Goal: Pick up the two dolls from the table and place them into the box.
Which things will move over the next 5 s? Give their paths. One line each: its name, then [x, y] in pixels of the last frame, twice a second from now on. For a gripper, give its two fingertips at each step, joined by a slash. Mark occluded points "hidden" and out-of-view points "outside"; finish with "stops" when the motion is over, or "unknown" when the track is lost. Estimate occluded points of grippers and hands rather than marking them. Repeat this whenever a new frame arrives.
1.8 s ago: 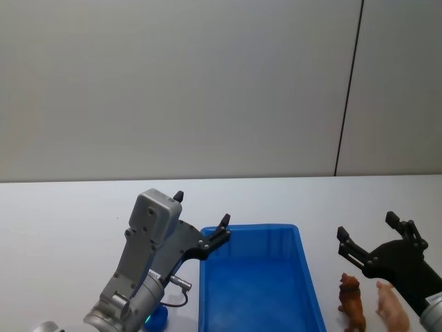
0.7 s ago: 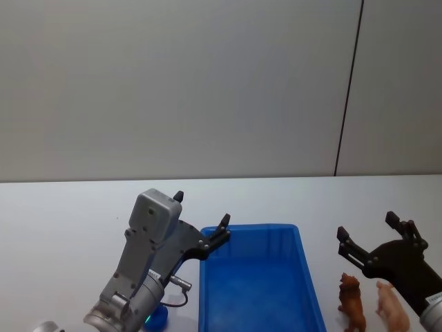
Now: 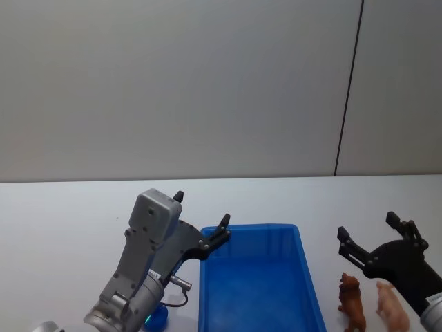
pink toy pig: [392, 308] [392, 308] [392, 308] [392, 308] [392, 308] [392, 306] [386, 284] [361, 256] [306, 253] [248, 308] [237, 321]
robot's right gripper: [341, 232]/[387, 217] [357, 238]/[404, 226] [375, 262]/[423, 253] [380, 293]/[428, 283] [378, 319]/[418, 309] [383, 321]/[403, 315] [382, 298]/[399, 293] [354, 268]/[371, 261] [301, 262]/[317, 253] [263, 272]/[295, 253] [287, 269]/[328, 250]

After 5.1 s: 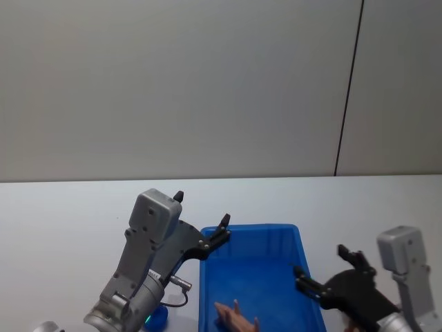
brown toy lion: [352, 304] [352, 304] [351, 302] [349, 299] [347, 296] [341, 271] [312, 244] [273, 246] [254, 266] [238, 282] [238, 282]
robot's right gripper: [296, 268]/[338, 250] [331, 274]/[376, 259] [336, 293]/[381, 279] [334, 309]/[367, 299] [339, 308]/[355, 303] [335, 277]/[350, 272] [302, 250]/[316, 243] [262, 250]/[281, 238] [251, 252]/[287, 230] [281, 244]/[322, 225] [314, 246]/[358, 231]

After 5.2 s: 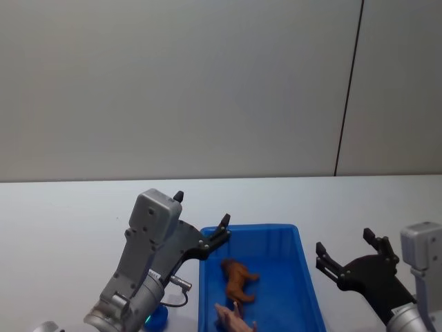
round blue toy: [153, 315] [153, 315] [153, 315] [153, 315] [153, 315] [153, 314] [154, 309] [166, 289] [192, 268] [219, 248] [242, 241]
robot's left gripper: [179, 195]/[224, 217] [171, 204]/[215, 225] [145, 227]/[189, 243] [126, 253]/[169, 267] [125, 276]/[166, 288] [132, 291]/[164, 299] [145, 290]/[159, 293] [155, 269]/[165, 272] [178, 242]/[186, 245] [222, 228]/[228, 232] [242, 222]/[249, 226]
robot's right gripper: [320, 247]/[364, 233] [326, 248]/[371, 235] stops

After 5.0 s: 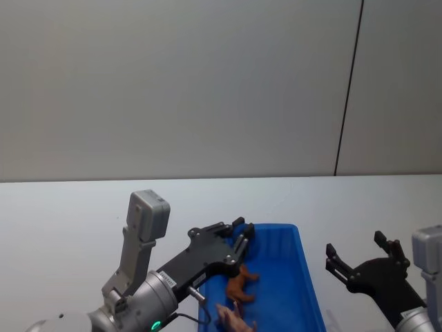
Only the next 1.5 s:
round blue toy: [242, 241] [249, 239] [251, 239] [287, 324]
robot's left gripper: [242, 222]/[249, 226] [249, 221]/[255, 224] [250, 219]/[259, 225] [244, 211]/[270, 230]

